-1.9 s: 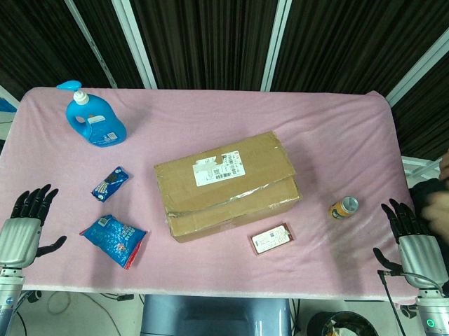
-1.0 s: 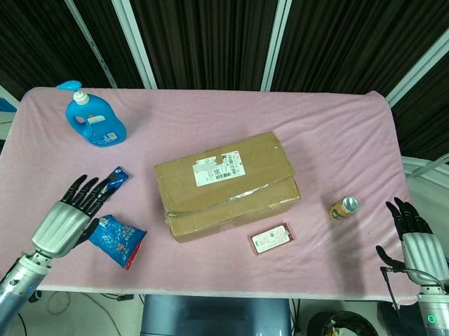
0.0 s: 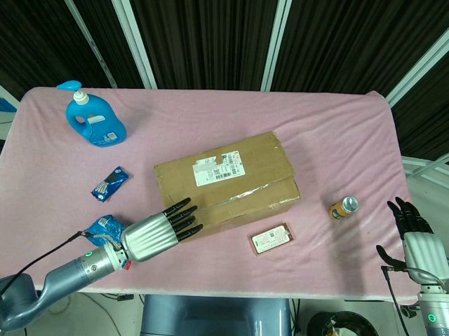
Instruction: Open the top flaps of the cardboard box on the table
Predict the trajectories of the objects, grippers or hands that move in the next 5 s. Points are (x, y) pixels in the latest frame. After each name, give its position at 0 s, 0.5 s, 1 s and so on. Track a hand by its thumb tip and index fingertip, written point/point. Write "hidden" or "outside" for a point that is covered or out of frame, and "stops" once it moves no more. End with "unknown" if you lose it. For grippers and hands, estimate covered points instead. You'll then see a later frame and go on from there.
left robot hand: (171, 232)/(202, 226) (173, 225)/(201, 225) (167, 211)/(198, 206) (153, 180)/(180, 158) (129, 171)/(151, 138) (98, 183)/(105, 141) (53, 220)/(39, 176) (48, 221)/(33, 178) (51, 222)/(38, 178) stops
right robot hand: (378, 246)/(388, 202) (377, 246)/(387, 203) (377, 247)/(387, 203) (377, 247)/(387, 203) (378, 246)/(390, 202) (376, 239)/(383, 197) (350, 211)/(342, 175) (281, 170)/(258, 148) (234, 165)/(214, 155) (226, 162)/(209, 155) (225, 160)/(212, 156)

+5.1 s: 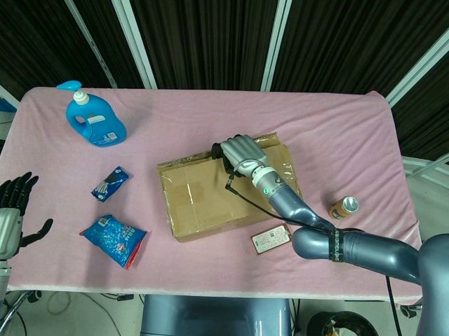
brown cardboard box: (229, 187) (229, 187) (229, 187) (229, 187) (229, 187) (229, 188) (230, 194) (232, 202) stops
left robot hand: (51, 220)/(37, 177) (51, 220)/(38, 177) (52, 220)/(39, 177) (53, 221)/(41, 178) (54, 221)/(41, 178) (54, 221)/(42, 178) (54, 220)/(42, 178) (58, 218)/(49, 176) (75, 208)/(77, 165) (133, 190)/(152, 158) (189, 184)/(215, 165)
right robot hand: (225, 160)/(213, 157) (227, 157)/(216, 155) (230, 153)/(218, 156) (247, 152)/(235, 154) (269, 161)/(258, 162) (286, 173)/(273, 177) (297, 188)/(286, 193) (316, 203)/(306, 202) (367, 206)/(364, 174) (388, 213)/(394, 176) (392, 211)/(401, 176)

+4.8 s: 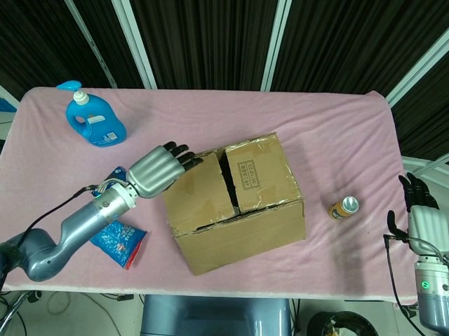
brown cardboard box: (232, 202) (232, 202) (232, 202) (231, 202) (230, 202) (230, 202) (229, 202) stops
left robot hand: (175, 182)/(203, 160) (208, 188)/(233, 171) (228, 192)/(247, 180) (227, 192)/(240, 183) (224, 190)/(235, 182) (217, 192)/(232, 184) (197, 198)/(216, 188) (155, 206)/(176, 192) (107, 217)/(128, 203) (82, 216)/(94, 167) (71, 218)/(71, 171)
right robot hand: (391, 211)/(400, 176) (393, 211)/(403, 176) (395, 210)/(406, 176) (395, 210)/(407, 176) (396, 209)/(407, 176) (395, 209)/(406, 176) (395, 209)/(405, 176) (391, 211)/(401, 178) (387, 213)/(396, 180) (385, 210)/(391, 175) (332, 191)/(322, 165)

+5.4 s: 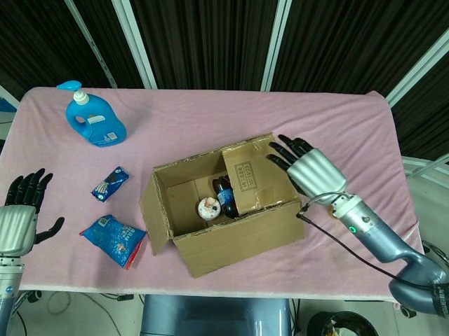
brown cardboard box: (226, 203) (226, 203) (226, 203) (226, 203) (228, 203) (229, 202) (233, 199) (239, 193) (241, 191) stops
right robot hand: (290, 176)/(267, 157) (224, 207)/(201, 189) (220, 207)/(199, 187) (223, 205)/(213, 184) (229, 205)/(221, 186) (230, 205)/(223, 185) (238, 197)/(229, 176) (252, 186)/(241, 165) (259, 182)/(247, 159) (262, 178)/(249, 151) (268, 171)/(250, 142)

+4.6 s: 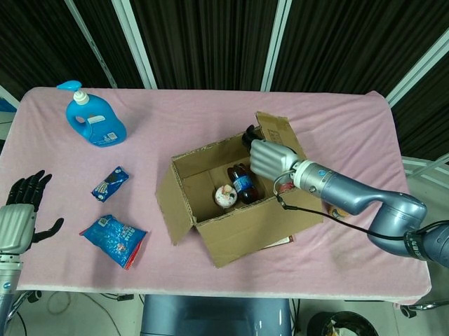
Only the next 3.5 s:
right robot hand: (263, 176)/(249, 149) (269, 170)/(250, 141) (280, 158)/(260, 122) (295, 145)/(276, 106) (314, 140)/(299, 111) (332, 139)/(318, 118) (348, 166)/(330, 134) (377, 216)/(373, 168)

